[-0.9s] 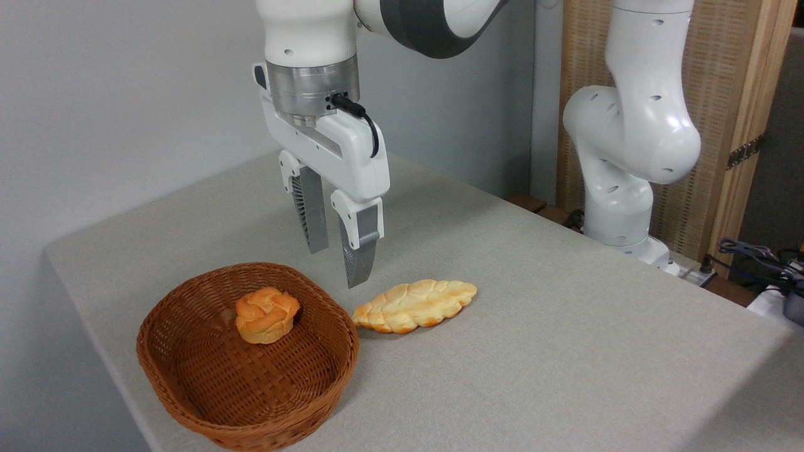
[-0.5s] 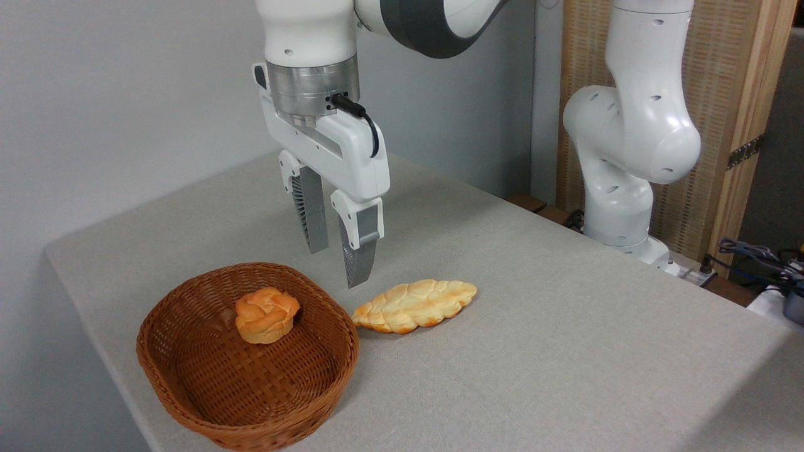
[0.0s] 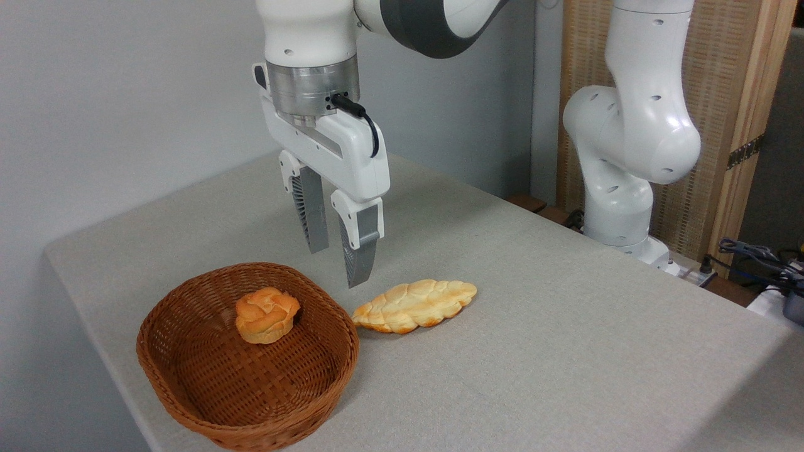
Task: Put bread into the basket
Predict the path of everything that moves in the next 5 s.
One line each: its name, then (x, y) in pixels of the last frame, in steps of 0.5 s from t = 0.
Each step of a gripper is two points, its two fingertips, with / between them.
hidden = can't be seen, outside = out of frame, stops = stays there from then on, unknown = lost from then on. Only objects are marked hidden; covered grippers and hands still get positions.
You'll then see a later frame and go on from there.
long braided bread: (415, 306) (415, 306) (415, 306) (415, 306) (415, 306) (415, 306) (415, 306) (415, 306) (436, 282) (374, 279) (283, 304)
robot gripper: (358, 284)/(319, 250) (366, 284)/(328, 250) (396, 303)/(373, 265) (417, 318)/(404, 278) (424, 326)/(411, 286) (424, 326)/(412, 286) (422, 325)/(410, 287) (419, 317)/(412, 295) (441, 291)/(434, 272) (382, 288)/(374, 269) (300, 312)/(285, 293)

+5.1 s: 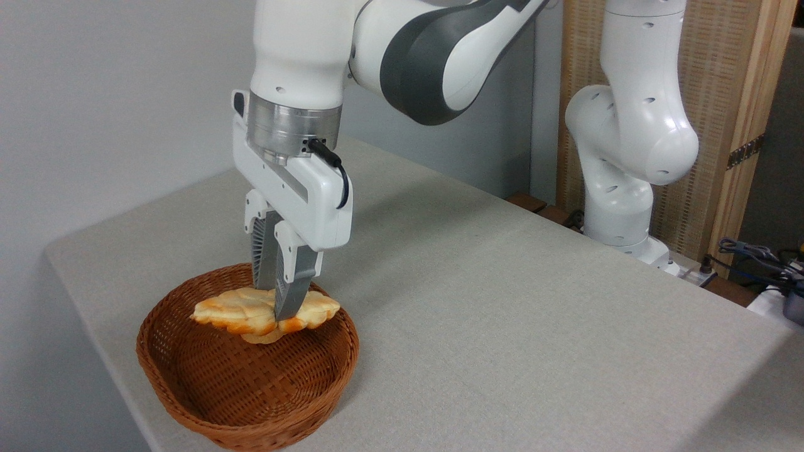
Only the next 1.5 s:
long braided bread: (265, 310) (263, 312) (281, 360) (289, 382)
robot gripper: (284, 318)/(266, 299) (283, 323)/(262, 295) (298, 324)/(267, 285) (338, 315)/(301, 276)

